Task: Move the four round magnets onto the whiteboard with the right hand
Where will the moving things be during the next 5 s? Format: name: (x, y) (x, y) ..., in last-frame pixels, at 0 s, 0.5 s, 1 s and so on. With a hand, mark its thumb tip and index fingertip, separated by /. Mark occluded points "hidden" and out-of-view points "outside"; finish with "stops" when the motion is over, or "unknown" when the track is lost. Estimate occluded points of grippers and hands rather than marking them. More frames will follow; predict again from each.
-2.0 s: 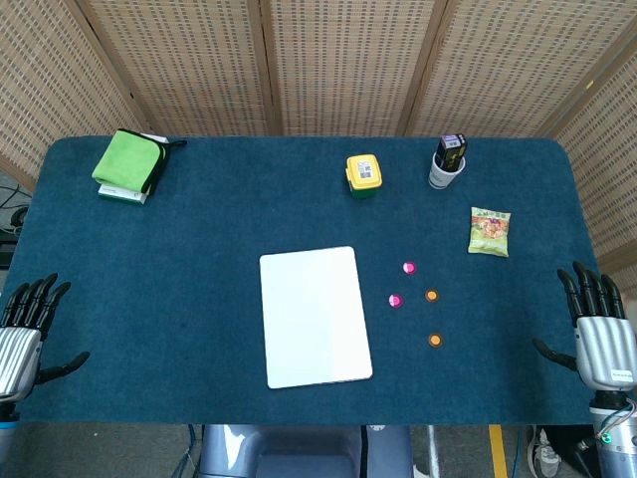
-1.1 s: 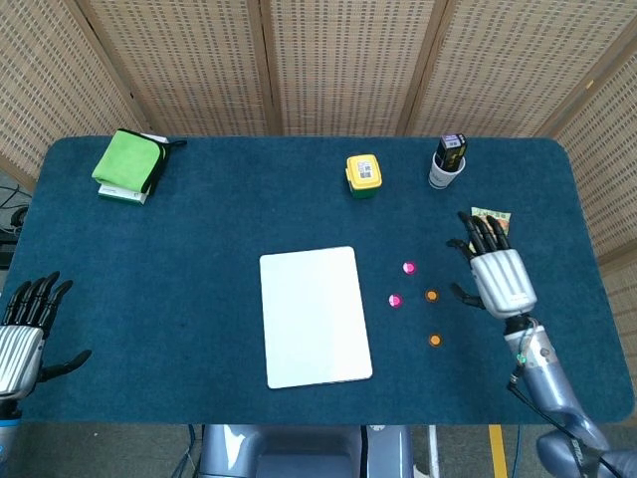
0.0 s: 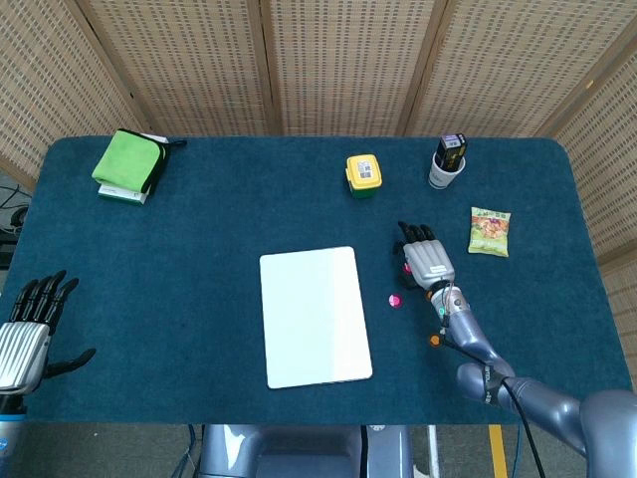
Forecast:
pink round magnet: (409, 268) (409, 268) (409, 268) (393, 269) (362, 270) (344, 276) (336, 279) stops
right robot hand: (402, 277)/(395, 250) (406, 278)/(404, 254) (406, 276)/(406, 260) (392, 276)/(390, 261) (362, 279)/(356, 258) (344, 287)/(334, 254) (348, 287)/(339, 257) (393, 304)/(384, 278) (399, 309)/(395, 288) (398, 310)/(394, 293) (393, 311)/(389, 295)

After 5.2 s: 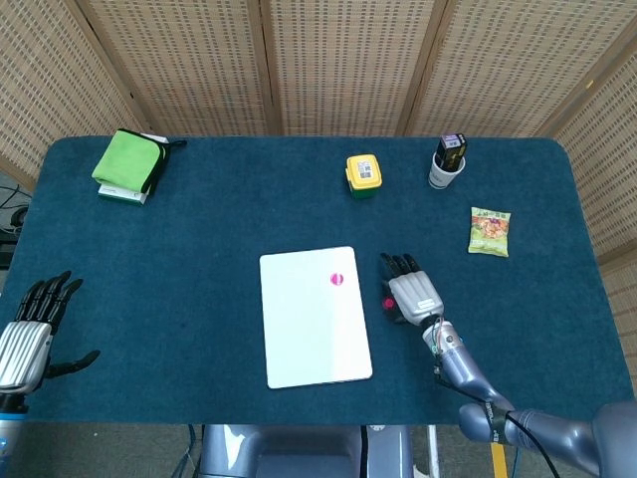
pink round magnet: (388, 304) (348, 296) (342, 298) stops
orange round magnet: hidden (431, 295) (431, 295) (431, 295) (431, 295) (431, 295) (431, 295) (431, 295) (416, 299) (379, 309) (355, 318)
right robot hand: (390, 311)/(386, 295) (348, 305)/(343, 287) (342, 308)/(337, 290) (344, 308)/(339, 290) (344, 309)/(337, 288) (384, 307)/(377, 286) (430, 305)/(425, 283) (432, 305)/(430, 288) (419, 307)/(416, 290) (382, 317)/(378, 299) (356, 327)/(352, 309)

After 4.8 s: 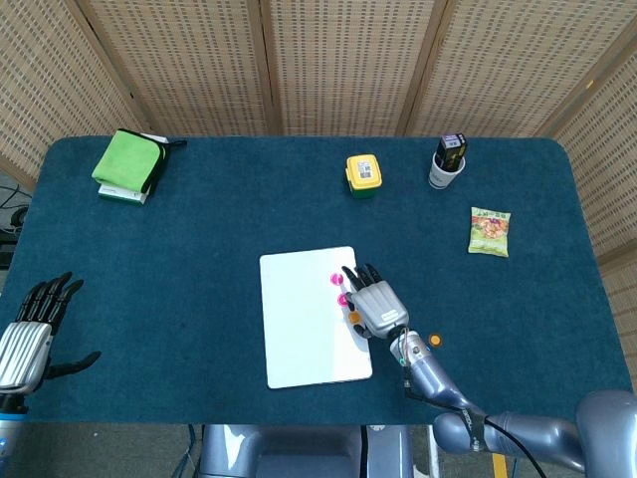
orange round magnet: (435, 340) (435, 340) (435, 340) (435, 340) hidden (435, 340) (435, 340) (434, 340) (423, 338) (380, 340) (357, 343)
right robot hand: (355, 327)/(351, 309) (356, 329)/(352, 311) (354, 330)/(348, 311) (361, 328)/(353, 305) (389, 331)/(380, 305) (427, 347)/(420, 321) (433, 349)/(429, 327) (434, 349)/(431, 330) (425, 347)/(421, 329) (382, 348)/(376, 331) (357, 352)/(352, 335)

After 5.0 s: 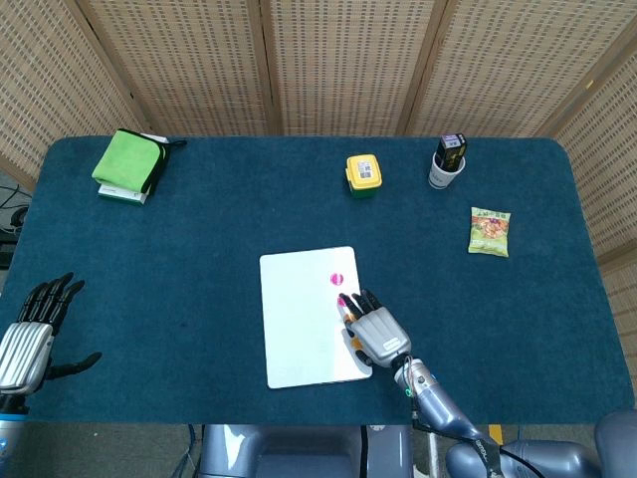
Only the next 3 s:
right robot hand: (357, 352)/(352, 335) (357, 352)/(351, 335) (355, 352)/(349, 335) (355, 350)/(348, 332) (357, 346)/(345, 320) (414, 326)/(410, 277) (486, 314)/(499, 245)

